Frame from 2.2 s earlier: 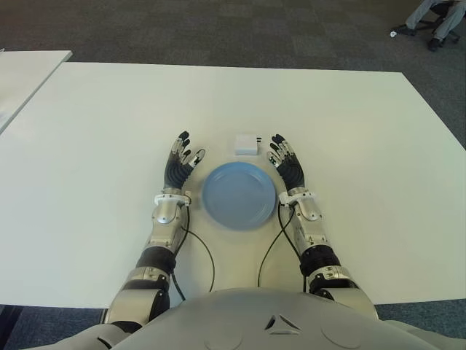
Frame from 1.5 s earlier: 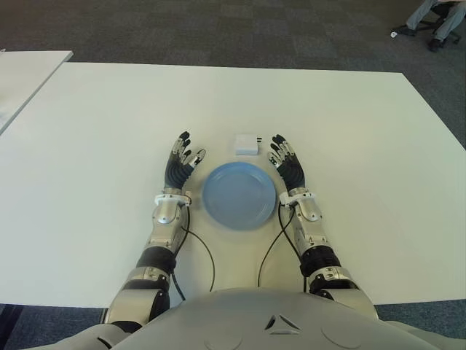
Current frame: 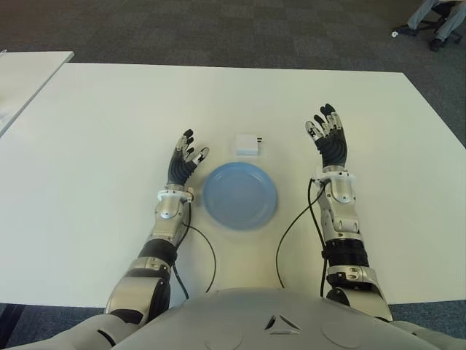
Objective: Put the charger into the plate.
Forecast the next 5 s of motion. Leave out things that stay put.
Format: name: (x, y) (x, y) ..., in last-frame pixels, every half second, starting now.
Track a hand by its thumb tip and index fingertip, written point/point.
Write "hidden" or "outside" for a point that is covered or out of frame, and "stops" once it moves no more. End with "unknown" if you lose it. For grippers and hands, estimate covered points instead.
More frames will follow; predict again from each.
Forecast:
left robot hand: (208, 149)/(191, 131) (208, 148)/(191, 131) (208, 148)/(191, 130) (209, 148)/(193, 130) (211, 149)/(194, 130) (212, 149)/(195, 131) (212, 150)/(194, 132) (212, 151)/(194, 132) (212, 151)/(194, 133) (212, 155)/(195, 136) (212, 159)/(195, 140)
right robot hand: (308, 123)/(327, 104) (308, 104)/(329, 81) (282, 105)/(309, 66) (274, 115)/(293, 78) (265, 126)/(276, 90) (256, 136)/(260, 103) (253, 142)/(253, 110) (247, 149)/(245, 118) (239, 154)/(236, 124) (233, 158)/(230, 130) (231, 160)/(229, 133)

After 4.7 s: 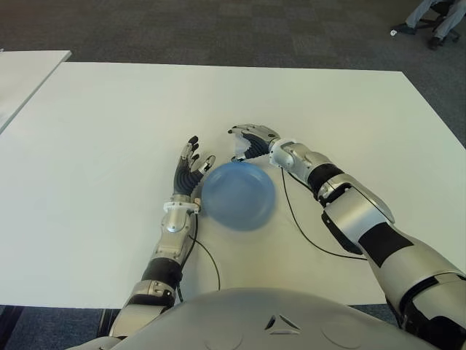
blue plate: (240, 196) (240, 195) (240, 194) (241, 192) (238, 193) (234, 195) (229, 197) (233, 198) stops
left robot hand: (213, 157)/(196, 137) (212, 161)/(194, 141) (211, 164)/(193, 143) (210, 166)/(192, 144) stops
right robot hand: (232, 160)/(229, 132) (230, 160)/(229, 134) (231, 162)/(230, 136) (233, 163)/(232, 137) (235, 164)/(235, 136) (237, 165)/(237, 135) (240, 166)/(240, 134) (243, 163)/(241, 133) (244, 161)/(242, 131) stops

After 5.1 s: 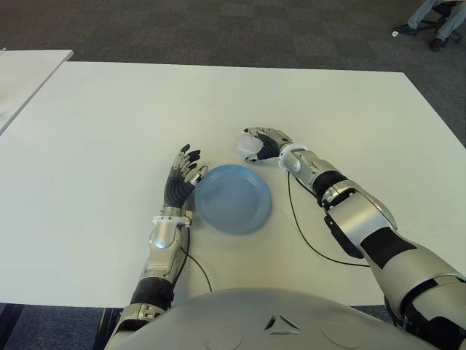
white charger: (250, 147) (250, 147) (252, 147) (253, 145) (253, 145) (255, 144) (255, 141) (248, 130) (243, 136) (238, 143) (235, 159)
left robot hand: (207, 167)/(189, 144) (206, 167)/(189, 144) (206, 167)/(188, 144) (205, 166)/(187, 144) (205, 166)/(187, 144) (203, 164)/(186, 143) (202, 163)/(184, 143) (202, 161)/(184, 141) (201, 159)/(184, 140) stops
right robot hand: (245, 160)/(245, 131) (245, 157)/(247, 131) (246, 157)/(253, 135) (249, 157)/(259, 134) (250, 157)/(259, 134) (252, 157)/(260, 133) (252, 154)/(261, 129) (245, 143)/(254, 117) (242, 151)/(248, 123) (238, 159)/(242, 128) (236, 176)/(237, 143)

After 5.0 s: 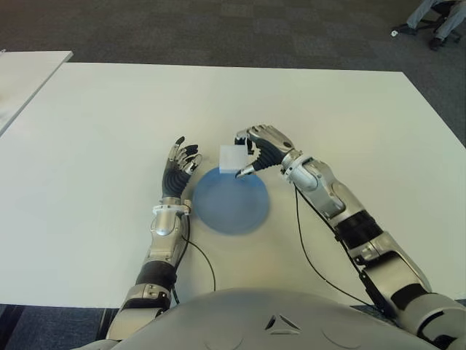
white charger: (235, 159) (237, 177) (244, 189) (243, 193) (242, 197) (241, 201) stops
right robot hand: (236, 176)/(237, 143) (241, 195)/(239, 160) (249, 206)/(245, 171) (245, 203)/(238, 164) (242, 199)/(232, 157) (238, 195)/(226, 149) (231, 155)/(228, 112) (225, 115)/(230, 75) (250, 91)/(267, 52) (269, 104)/(293, 69) (275, 122)/(298, 89)

